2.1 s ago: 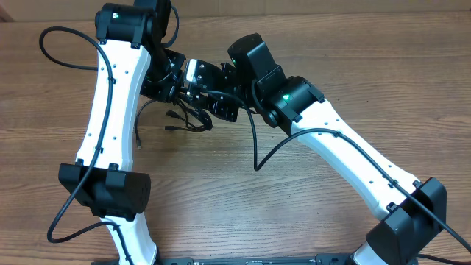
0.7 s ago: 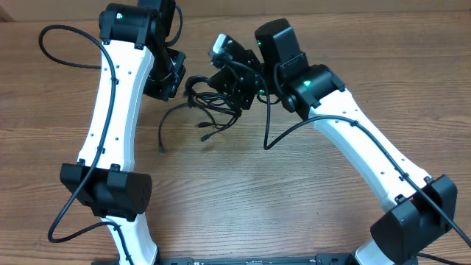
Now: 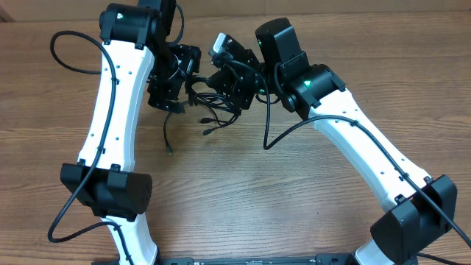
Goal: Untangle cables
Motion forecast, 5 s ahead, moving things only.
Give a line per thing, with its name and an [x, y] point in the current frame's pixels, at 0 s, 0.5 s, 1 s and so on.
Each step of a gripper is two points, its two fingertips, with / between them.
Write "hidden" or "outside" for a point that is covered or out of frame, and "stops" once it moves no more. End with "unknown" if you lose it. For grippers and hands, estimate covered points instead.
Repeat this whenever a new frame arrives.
tangled black cable bundle: [209, 105] [220, 92] [226, 90] [233, 81] [230, 86] stops
robot's left gripper: [182, 110]/[196, 73] [209, 107]/[212, 67] [206, 96]/[204, 70] [205, 99]/[201, 63] [199, 99]/[195, 66] [201, 98]/[197, 60] [213, 82]/[210, 58] [213, 80]/[210, 59] [212, 77]/[210, 63] [211, 78]/[210, 70] [207, 76]/[207, 76]
robot's right gripper: [210, 83]/[210, 83] [228, 62]/[228, 62] [232, 59]/[232, 59] [234, 59]/[234, 59] [230, 62]/[230, 62] [226, 65]/[226, 65] [226, 65]/[226, 65] [226, 65]/[226, 65] [226, 64]/[226, 64] [227, 62]/[227, 62] [228, 64]/[230, 60]

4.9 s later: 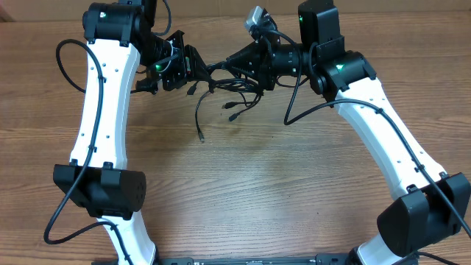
tangled black cable bundle: [229, 88] [223, 88] [221, 89] [219, 90] [215, 91] [211, 91] [210, 91] [210, 92] [211, 94] [211, 99] [220, 99]
robot's left gripper: [208, 76]/[207, 75] [205, 77]/[205, 77] [207, 79]/[207, 79] [205, 79]/[205, 79] [202, 80]/[202, 80] [196, 81]/[196, 81] [191, 81]/[191, 81] [201, 84]/[201, 83] stops
robot's right gripper: [228, 63]/[228, 63] [233, 88]/[238, 66] [228, 83]/[231, 71] [229, 77]/[229, 77] [234, 75]/[234, 75] [253, 61]/[253, 61] [247, 81]/[251, 65] [229, 83]/[233, 73] [226, 80]/[228, 74] [223, 80]/[223, 80] [234, 75]/[234, 75]

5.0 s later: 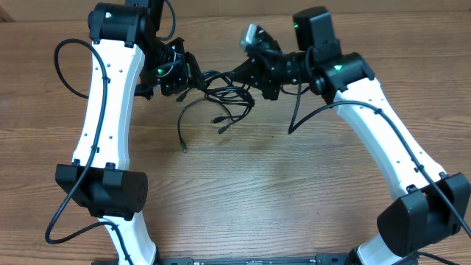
tangled black cable bundle: [220, 99] [213, 95] [209, 96] [208, 100] [210, 105] [219, 106] [220, 109] [219, 110] [198, 114] [196, 105] [195, 104]
robot's left gripper: [201, 84]/[201, 84] [194, 85]/[194, 85] [193, 85]/[193, 85] [193, 86]/[193, 85] [204, 92]/[204, 92] [213, 91]/[213, 90] [214, 90]/[214, 89] [211, 91]/[211, 90] [203, 90]/[203, 88] [184, 98]/[183, 92] [153, 110]/[156, 71]
robot's right gripper: [234, 75]/[234, 75] [245, 66]/[245, 66] [266, 60]/[279, 50] [238, 94]/[243, 74] [226, 90]/[228, 79] [232, 89]/[233, 85] [233, 88]/[233, 88] [233, 92]/[233, 92] [232, 97]/[234, 87] [234, 114]/[244, 80] [221, 93]/[241, 73]

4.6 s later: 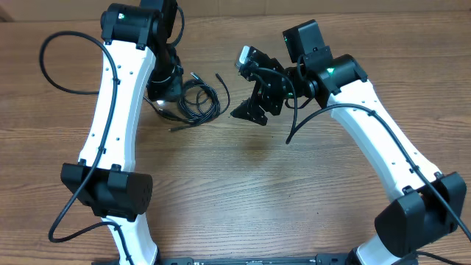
tangled black cable bundle: [196, 104] [195, 104] [194, 104] [191, 105] [189, 108] [205, 86] [215, 72] [214, 74] [214, 74] [219, 69] [229, 59]
robot's left gripper: [172, 101]/[171, 86] [152, 110]/[156, 71] [152, 110]/[157, 71] [152, 110]/[157, 71] [152, 110]/[157, 71] [152, 110]/[157, 71] [152, 110]/[157, 71] [158, 108]/[162, 70] [187, 94]/[189, 55] [209, 75]/[207, 33] [230, 51]/[223, 7]
robot's right gripper: [234, 113]/[245, 80] [219, 91]/[239, 75] [199, 118]/[219, 104] [196, 115]/[218, 101] [208, 110]/[209, 110] [232, 87]/[232, 87] [241, 67]/[241, 67] [228, 79]/[228, 79] [225, 77]/[225, 77] [267, 39]/[267, 39] [264, 34]/[264, 34]

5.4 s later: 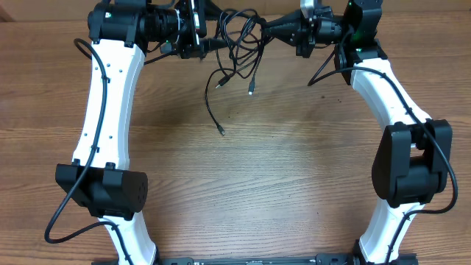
tangled black cable bundle: [238, 50] [235, 49] [230, 55] [223, 64] [224, 68] [229, 71] [255, 76] [266, 78] [266, 79] [256, 84] [254, 94]
robot's left gripper: [232, 40]/[229, 20] [227, 30]/[227, 29] [219, 38]/[219, 38] [213, 42]/[213, 42] [215, 43]/[215, 43] [213, 52]/[210, 35] [203, 68]/[197, 33] [200, 83]/[197, 42] stops
robot's right gripper: [264, 29]/[264, 29] [264, 35]/[264, 25] [261, 42]/[266, 6] [247, 41]/[248, 19] [239, 38]/[239, 38] [248, 36]/[248, 36] [268, 35]/[268, 35] [285, 51]/[308, 40] [281, 81]/[298, 74] [286, 87]/[286, 87] [278, 54]/[278, 54]

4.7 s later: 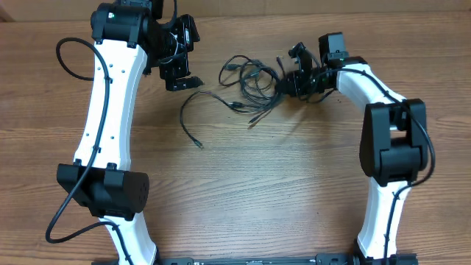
tangled black cable bundle: [249, 88] [258, 98] [268, 107] [260, 115] [247, 110] [241, 108] [244, 107] [248, 112] [247, 114] [248, 108] [254, 84]
robot's left gripper: [200, 83]/[197, 42] [200, 83]/[197, 42] [200, 83]/[197, 42] [200, 83]/[197, 42] [200, 82]/[197, 41] [205, 83]/[207, 41] [183, 111]/[210, 79] [179, 119]/[215, 103] [177, 117]/[213, 101] [189, 101]/[226, 91] [189, 63]/[195, 44]
robot's right gripper: [278, 87]/[278, 87] [275, 57]/[275, 57] [294, 107]/[294, 107] [287, 103]/[287, 103] [271, 107]/[271, 107] [270, 100]/[270, 100] [273, 103]/[273, 103] [274, 105]/[274, 105] [274, 105]/[274, 105] [271, 101]/[271, 101] [284, 73]/[284, 73]

